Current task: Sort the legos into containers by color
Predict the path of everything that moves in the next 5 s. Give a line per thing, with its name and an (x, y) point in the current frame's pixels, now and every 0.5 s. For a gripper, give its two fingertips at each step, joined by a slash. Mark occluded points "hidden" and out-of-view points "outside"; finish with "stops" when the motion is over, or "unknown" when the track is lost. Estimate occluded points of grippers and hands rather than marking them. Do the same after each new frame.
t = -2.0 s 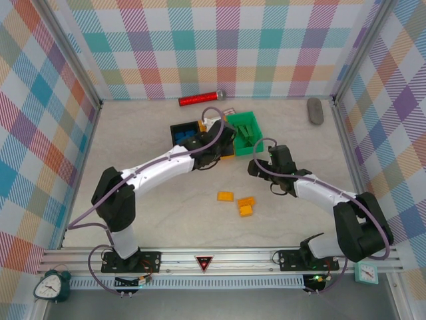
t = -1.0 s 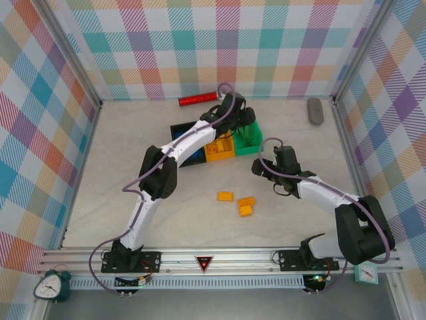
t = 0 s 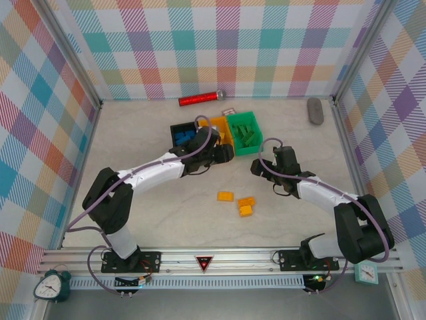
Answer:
long studded orange lego brick: (246, 201) (246, 201) (246, 201) (246, 201) (246, 201) (246, 201) hidden hidden hidden (210, 139) hidden
robot's left gripper: (219, 154)/(231, 152) (204, 173)/(216, 171) (199, 175)/(211, 173) (198, 176)/(209, 173) (197, 175)/(209, 173) (197, 175)/(208, 173) (197, 177)/(209, 175) (195, 178)/(207, 176) (196, 185)/(208, 183) (192, 187)/(204, 185) (195, 191)/(208, 190)
robot's right gripper: (255, 166)/(271, 171) (251, 174)/(266, 179) (241, 198)/(257, 198) (237, 203)/(254, 201) (237, 205)/(253, 202) (238, 204)/(251, 202) (234, 197)/(247, 195) (220, 173)/(233, 171) (204, 148)/(216, 146) (207, 123)/(222, 123) (210, 141)/(226, 140)

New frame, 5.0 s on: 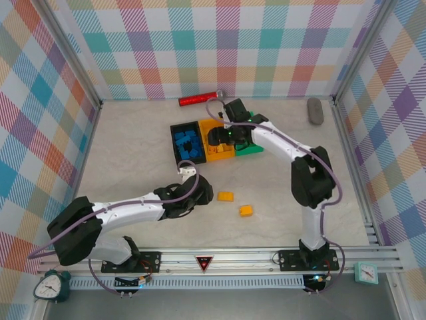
robot's left gripper: (196, 191)/(208, 190) (209, 192)/(221, 193) (216, 192)/(229, 195) (220, 197)/(234, 200) (217, 197)/(234, 199) (216, 198)/(232, 201) (217, 198)/(231, 200) (213, 189)/(227, 190) (213, 181)/(227, 182) (206, 152)/(220, 152) (211, 127)/(225, 125)
robot's right gripper: (211, 141)/(226, 140) (227, 162)/(244, 160) (242, 172)/(259, 172) (245, 170)/(262, 171) (244, 171)/(261, 171) (244, 170)/(261, 171) (244, 171)/(261, 172) (244, 171)/(261, 172) (244, 170)/(261, 171) (247, 168)/(264, 169) (248, 168)/(265, 169)

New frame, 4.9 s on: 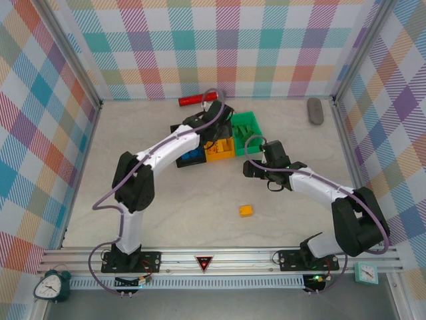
small orange lego brick: (246, 211) (246, 211) (246, 211) (246, 211) (246, 211) hidden hidden hidden hidden (218, 129) (218, 129)
robot's left gripper: (210, 130)/(225, 129) (206, 127)/(226, 124) (198, 141)/(218, 138) (191, 150)/(210, 146) (181, 157)/(201, 153) (172, 165)/(192, 161) (161, 171)/(181, 165) (153, 185)/(172, 178) (154, 199)/(173, 191) (156, 200)/(175, 193) (144, 196)/(167, 186)
robot's right gripper: (247, 168)/(264, 169) (246, 170)/(263, 171) (243, 192)/(260, 192) (241, 213)/(259, 211) (238, 214)/(254, 211) (238, 209)/(247, 207) (225, 184)/(233, 181) (216, 151)/(225, 148) (211, 125)/(219, 123) (210, 124)/(225, 122) (223, 132)/(239, 130)

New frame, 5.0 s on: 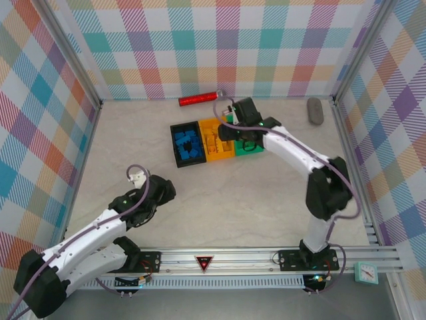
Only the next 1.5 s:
robot's left gripper: (144, 196)/(167, 187) (125, 183)/(149, 172) (100, 186)/(122, 170) (121, 167)/(143, 159)
robot's right gripper: (223, 132)/(239, 130) (270, 143)/(291, 143) (297, 153)/(321, 161) (299, 155)/(322, 162)

